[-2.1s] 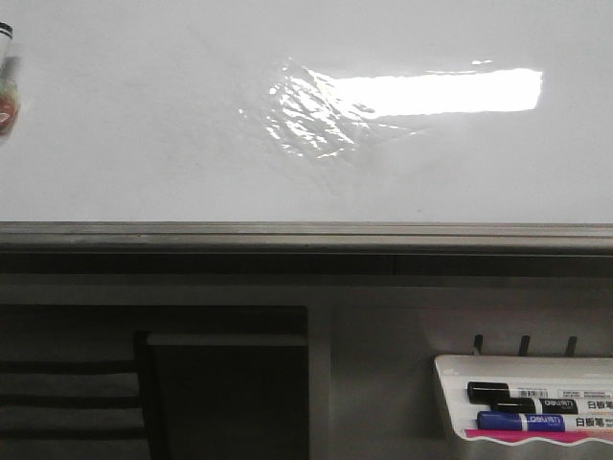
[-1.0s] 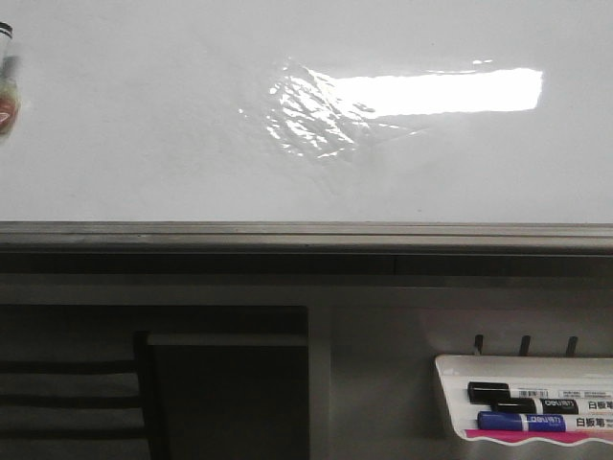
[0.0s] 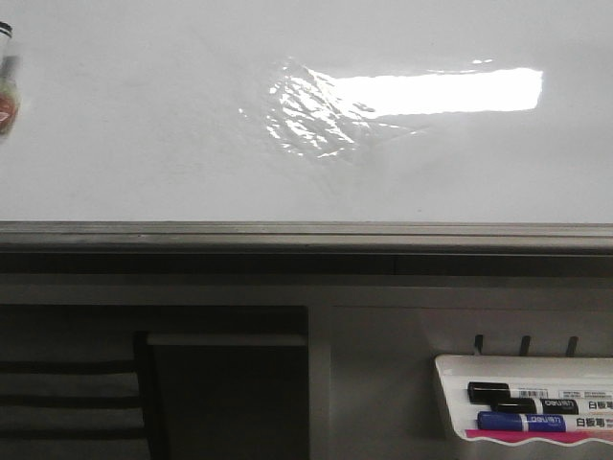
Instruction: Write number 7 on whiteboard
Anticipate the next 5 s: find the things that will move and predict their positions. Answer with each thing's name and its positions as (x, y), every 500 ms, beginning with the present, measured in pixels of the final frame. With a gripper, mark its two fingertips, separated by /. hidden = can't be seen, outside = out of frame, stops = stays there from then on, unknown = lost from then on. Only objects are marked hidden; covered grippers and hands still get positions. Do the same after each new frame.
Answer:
white marker with taped red magnet: (1, 92) (1, 92) (1, 92) (1, 92) (1, 92) (1, 92) (1, 92) (1, 91) (11, 85) (69, 61) (124, 42)
left black gripper: outside outside outside outside outside outside outside (3, 142)/(0, 96) outside outside (97, 99)/(83, 66)

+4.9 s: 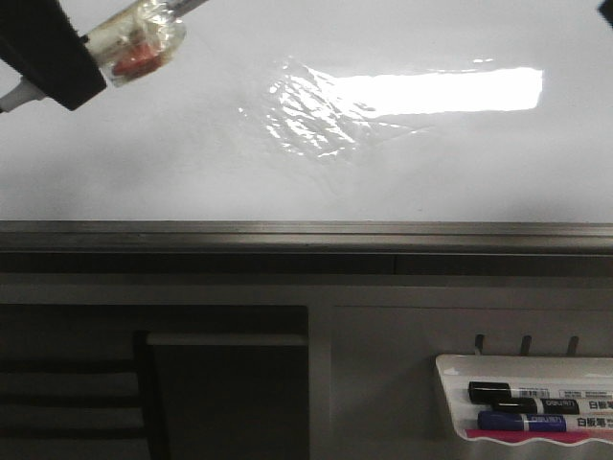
white marker with taped red magnet: (117, 42) (157, 41) (198, 41) (224, 41) (287, 39) (412, 43) (438, 57) (390, 58) (425, 73) (426, 132) (399, 67)
left black gripper: (90, 98)/(77, 65) (127, 103)/(113, 69) (164, 108)/(150, 73) (186, 111)/(174, 75) (186, 111)/(176, 75) outside outside outside outside outside outside
right black gripper: (603, 13)/(611, 0) (483, 17)/(488, 0) (362, 21)/(363, 0) (291, 24)/(289, 0) (343, 22)/(343, 0) (448, 24)/(459, 19) (462, 41)/(487, 48) (408, 43)/(435, 51) (439, 58)/(465, 65) (441, 116)/(469, 122) (426, 49)/(454, 55)

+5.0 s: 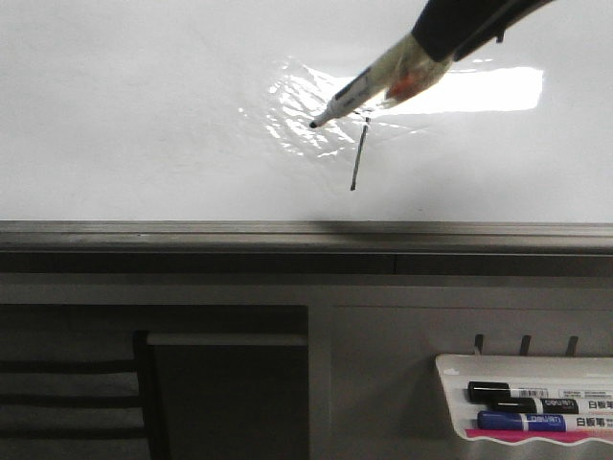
white marker with taped red magnet: (398, 65) (391, 52) (392, 52) (373, 59) (318, 74) (64, 66) (22, 77) (14, 80) stops
left black gripper: outside (245, 83)/(239, 31) (346, 141)/(328, 84) (324, 140)/(309, 100) (263, 151)/(251, 110) (29, 134)/(54, 73) (12, 141)/(37, 79) (25, 148)/(44, 88) outside outside outside
right black gripper: (425, 48)/(454, 54) (446, 28)/(458, 8) (447, 29)/(459, 8) (449, 30)/(461, 9) outside outside outside outside outside outside outside

